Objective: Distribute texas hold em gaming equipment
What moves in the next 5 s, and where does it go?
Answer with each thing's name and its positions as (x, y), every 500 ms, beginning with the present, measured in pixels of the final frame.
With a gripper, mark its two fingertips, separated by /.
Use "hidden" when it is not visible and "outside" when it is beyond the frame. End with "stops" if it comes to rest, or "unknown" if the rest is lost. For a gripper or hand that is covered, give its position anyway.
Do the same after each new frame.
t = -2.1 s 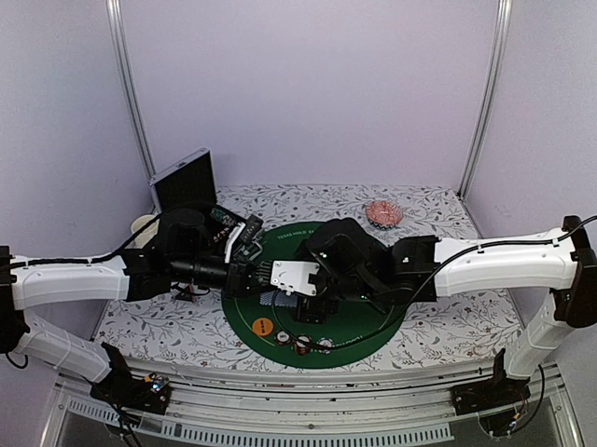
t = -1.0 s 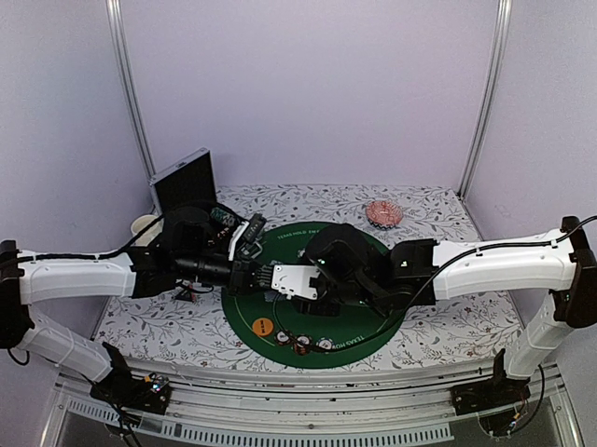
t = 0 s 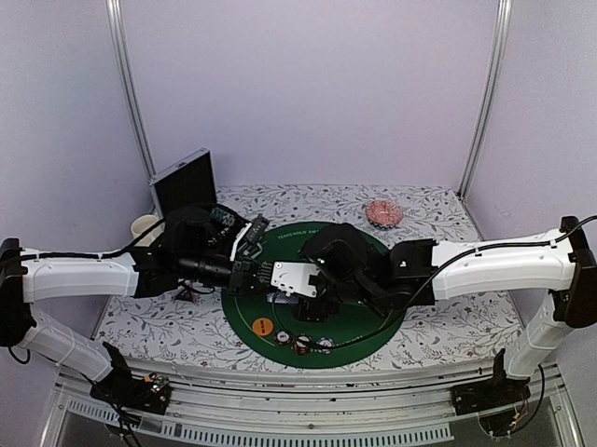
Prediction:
blue-backed playing card: (284, 284) (283, 283) (283, 282) (283, 281) (283, 281) (284, 280) (284, 279) (284, 279) (280, 276) (278, 278) (270, 285)
left gripper: (289, 277)/(289, 284) (289, 277)/(289, 284) (289, 276)/(289, 284) (288, 273)/(287, 284) (287, 270)/(286, 283) (286, 268)/(284, 283) (284, 267)/(282, 283) (282, 267)/(281, 282) (276, 266)/(275, 278) (272, 267)/(271, 274) (267, 266)/(266, 270)

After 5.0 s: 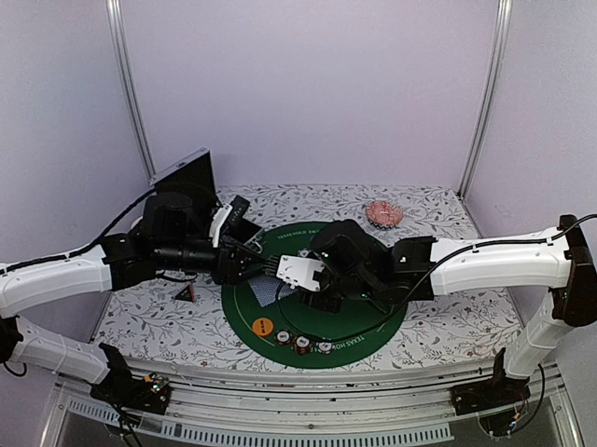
blue-backed card deck: (287, 277) (289, 279) (292, 278) (296, 273) (304, 268) (310, 263) (311, 264) (310, 267) (301, 275) (292, 281) (290, 280)
blue-backed playing card: (270, 286) (274, 290) (275, 290) (275, 286) (266, 275) (243, 289) (236, 304) (239, 309) stops
blue-backed playing card: hidden hidden hidden (298, 272) (304, 268) (310, 263) (311, 264) (310, 267) (301, 275) (292, 281) (290, 280)
left gripper: (267, 265)/(266, 269) (276, 275)/(275, 278) (276, 273)/(275, 277) (275, 271)/(274, 275) (264, 262)/(263, 266) (242, 279)/(241, 283) (235, 295)/(234, 298) (241, 293)/(231, 304) (257, 258)/(258, 275) (277, 256)/(279, 274) (288, 263)/(287, 273)
right gripper: (278, 270)/(286, 285) (280, 267)/(288, 284) (283, 264)/(291, 281) (287, 258)/(296, 277) (295, 253)/(305, 273) (302, 249)/(311, 268) (302, 250)/(312, 270) (302, 253)/(312, 273) (294, 259)/(304, 280) (284, 263)/(296, 285) (282, 262)/(293, 284)

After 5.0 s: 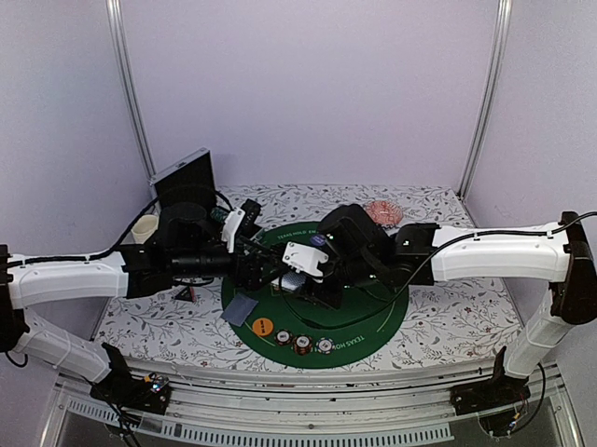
blue-backed card deck: (290, 280) (290, 279) (290, 279) (290, 279) (292, 280) (297, 282) (305, 279) (314, 277) (318, 273) (321, 269) (325, 267)
blue-backed playing card: (290, 280) (288, 278) (285, 278) (283, 277) (283, 276) (281, 273) (275, 260) (264, 244) (257, 225) (282, 219) (288, 229)
blue-backed playing card: hidden hidden hidden hidden hidden (297, 282) (305, 279) (314, 277) (318, 273) (321, 269) (325, 267)
left gripper: (288, 263)/(287, 273) (283, 265)/(282, 269) (279, 265)/(278, 269) (274, 265)/(274, 268) (275, 265)/(274, 269) (270, 263)/(269, 267) (260, 255)/(259, 258) (246, 242)/(245, 245) (245, 227)/(244, 230) (274, 221)/(273, 224) (282, 232)/(281, 234)
right gripper: (282, 262)/(293, 284) (282, 261)/(293, 283) (282, 261)/(293, 283) (282, 261)/(293, 283) (283, 262)/(294, 284) (288, 264)/(299, 285) (297, 262)/(308, 283) (306, 260)/(317, 281) (310, 256)/(321, 277) (314, 252)/(325, 274) (318, 249)/(329, 272)

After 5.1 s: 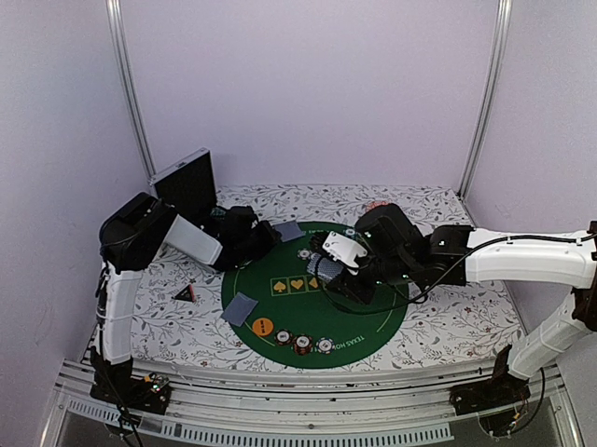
blue-backed card deck: (326, 267) (326, 267) (327, 266) (327, 266) (321, 267) (315, 270) (313, 271) (313, 271) (313, 271) (316, 268) (317, 266)
blue-backed playing card: (326, 267) (326, 267) (327, 266) (327, 266) (321, 267) (315, 270) (311, 270) (306, 266) (300, 259) (273, 227) (223, 276)
left gripper: (282, 234)/(281, 237) (286, 236)/(285, 241) (283, 227)/(282, 236) (279, 220)/(278, 227) (296, 253)/(301, 274) (308, 257)/(305, 268) (302, 258)/(300, 262) (294, 254)/(293, 258) (287, 250)/(286, 253) (253, 228)/(252, 231) (213, 281)/(212, 284)
right gripper: (319, 249)/(329, 272) (320, 249)/(330, 272) (321, 248)/(331, 271) (322, 248)/(331, 271) (315, 249)/(324, 272) (307, 252)/(317, 274) (305, 252)/(316, 275) (305, 252)/(316, 275) (305, 252)/(316, 275) (310, 250)/(320, 272) (312, 248)/(321, 271)

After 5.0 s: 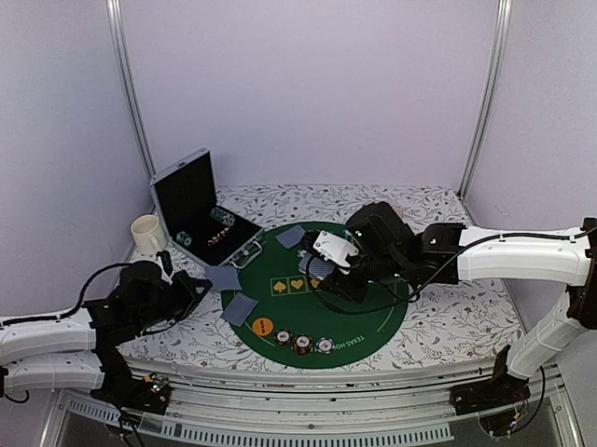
blue-backed playing card: (222, 277) (217, 294) (223, 296) (230, 300) (236, 305) stops
left gripper: (212, 282)/(211, 286) (211, 300)/(209, 303) (216, 301)/(214, 305) (223, 305)/(221, 311) (229, 308)/(223, 326) (213, 279)/(211, 292) (218, 284)/(215, 296) (223, 296)/(220, 305) (224, 300)/(220, 308) (224, 304)/(220, 311) (230, 291)/(227, 298)

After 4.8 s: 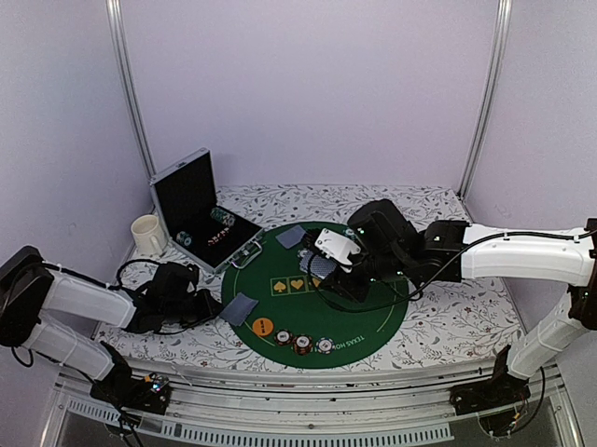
blue-backed card deck: (318, 264) (316, 266) (304, 266) (300, 273) (300, 273) (301, 274) (306, 274) (316, 270) (325, 264) (333, 261) (339, 261)
blue-backed playing card: (318, 264) (316, 266) (304, 266) (300, 273) (298, 271) (294, 267) (281, 254) (250, 208) (268, 212) (293, 211) (291, 219)
left gripper: (223, 305)/(219, 312) (245, 259)/(245, 268) (279, 268)/(280, 276) (300, 257)/(297, 268) (290, 256)/(288, 261) (284, 257)/(283, 260) (269, 249)/(268, 253) (236, 210)/(236, 214) (260, 214)/(259, 218) (287, 215)/(286, 219) (288, 223)/(287, 227)
right gripper: (312, 246)/(322, 269) (311, 247)/(320, 270) (298, 247)/(308, 270) (292, 252)/(303, 276) (292, 252)/(303, 277) (292, 254)/(304, 278) (297, 255)/(309, 278) (309, 251)/(319, 274) (319, 243)/(329, 267) (329, 240)/(337, 265) (336, 238)/(343, 264)

